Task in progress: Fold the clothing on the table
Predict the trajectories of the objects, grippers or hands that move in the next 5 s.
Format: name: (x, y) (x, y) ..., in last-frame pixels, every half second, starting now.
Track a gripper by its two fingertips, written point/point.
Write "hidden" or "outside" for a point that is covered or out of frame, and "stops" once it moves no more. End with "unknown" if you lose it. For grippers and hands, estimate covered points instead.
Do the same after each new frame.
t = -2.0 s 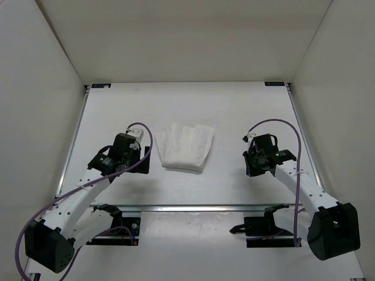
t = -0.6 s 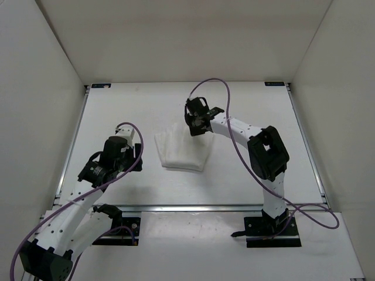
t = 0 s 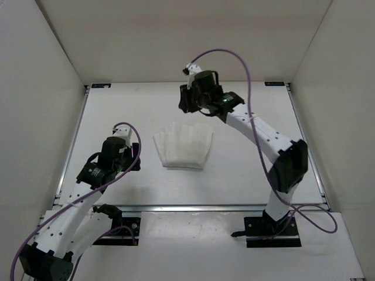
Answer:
white pleated skirt: (183, 146) (183, 146) (183, 144) (167, 115) (179, 128) (189, 141) (190, 141) (190, 141) (203, 141) (208, 144) (210, 145)
robot's left gripper: (123, 160)/(140, 161) (121, 160)/(138, 160) (120, 159)/(138, 159) (120, 159)/(137, 159) (118, 159)/(136, 158) (121, 159)/(139, 159) (121, 159)/(140, 159) (120, 158)/(139, 158) (145, 154)/(148, 154) (158, 163)/(166, 160) (165, 163)/(172, 158)
robot's right gripper: (179, 106)/(182, 105) (165, 131)/(172, 129) (169, 121)/(169, 121) (190, 79)/(190, 79) (243, 146)/(248, 146) (201, 173)/(207, 173) (185, 175)/(192, 177) (187, 171)/(188, 172) (215, 172)/(215, 172) (220, 176)/(220, 176) (221, 177)/(221, 177)

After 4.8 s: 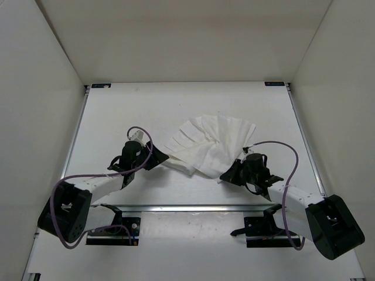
white pleated skirt: (210, 145) (210, 145) (209, 144) (195, 134) (187, 111) (184, 101) (183, 132) (184, 133) (184, 132) (189, 134) (189, 143)
robot's left gripper: (162, 160)/(169, 156) (165, 164)/(172, 159) (169, 155)/(169, 155) (154, 100)/(154, 100) (148, 104)/(148, 104) (142, 80)/(142, 80) (143, 162)/(154, 157) (147, 168)/(159, 163) (153, 170)/(158, 168) (154, 151)/(154, 151) (136, 111)/(136, 111)
robot's right gripper: (221, 177)/(221, 177) (221, 177)/(221, 177) (222, 176)/(222, 176) (239, 121)/(239, 121) (232, 121)/(232, 121) (221, 94)/(221, 94) (220, 168)/(224, 170) (221, 159)/(227, 161) (216, 157)/(219, 157) (221, 147)/(221, 147) (229, 120)/(229, 120)

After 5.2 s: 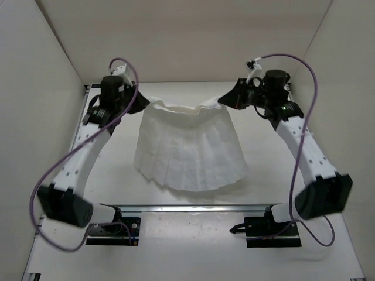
white pleated skirt: (189, 147) (181, 80) (191, 139) (194, 152) (192, 149) (189, 140) (186, 132) (190, 127) (190, 131) (191, 90) (192, 118)
robot's left gripper: (148, 100)/(148, 100) (142, 91)/(142, 91) (157, 174)/(157, 174) (156, 178)/(156, 178) (154, 179)/(154, 179) (154, 157)/(154, 157) (155, 127)/(155, 127) (151, 124)/(151, 124) (151, 95)/(151, 95) (150, 86)/(150, 86) (156, 182)/(156, 182)
robot's right gripper: (219, 100)/(219, 100) (223, 90)/(223, 90) (222, 164)/(222, 164) (229, 177)/(229, 177) (237, 181)/(237, 181) (231, 160)/(231, 160) (225, 116)/(225, 116) (233, 127)/(233, 127) (225, 101)/(225, 101) (222, 87)/(222, 87) (225, 173)/(225, 173)

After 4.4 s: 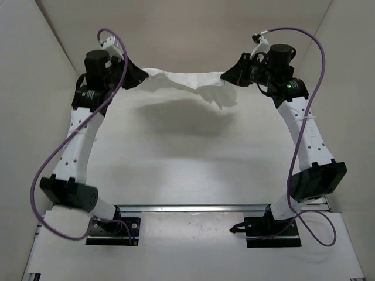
white pleated skirt: (190, 85) (192, 112) (194, 140) (195, 162) (192, 156) (192, 154) (193, 155) (194, 155) (196, 151) (195, 149) (190, 151)
robot's left gripper: (148, 74)/(148, 74) (157, 177)/(157, 177) (154, 180)/(154, 180) (154, 160)/(154, 160) (145, 140)/(154, 133) (141, 160)/(152, 155) (140, 171)/(151, 166) (149, 168)/(149, 168) (169, 163)/(169, 163) stops
robot's right gripper: (222, 77)/(222, 77) (224, 170)/(224, 170) (232, 178)/(232, 178) (234, 168)/(234, 168) (232, 130)/(238, 133) (234, 163)/(241, 168) (229, 163)/(235, 166) (233, 167)/(233, 167) (225, 130)/(225, 130) (180, 150)/(180, 150) (172, 155)/(172, 155)

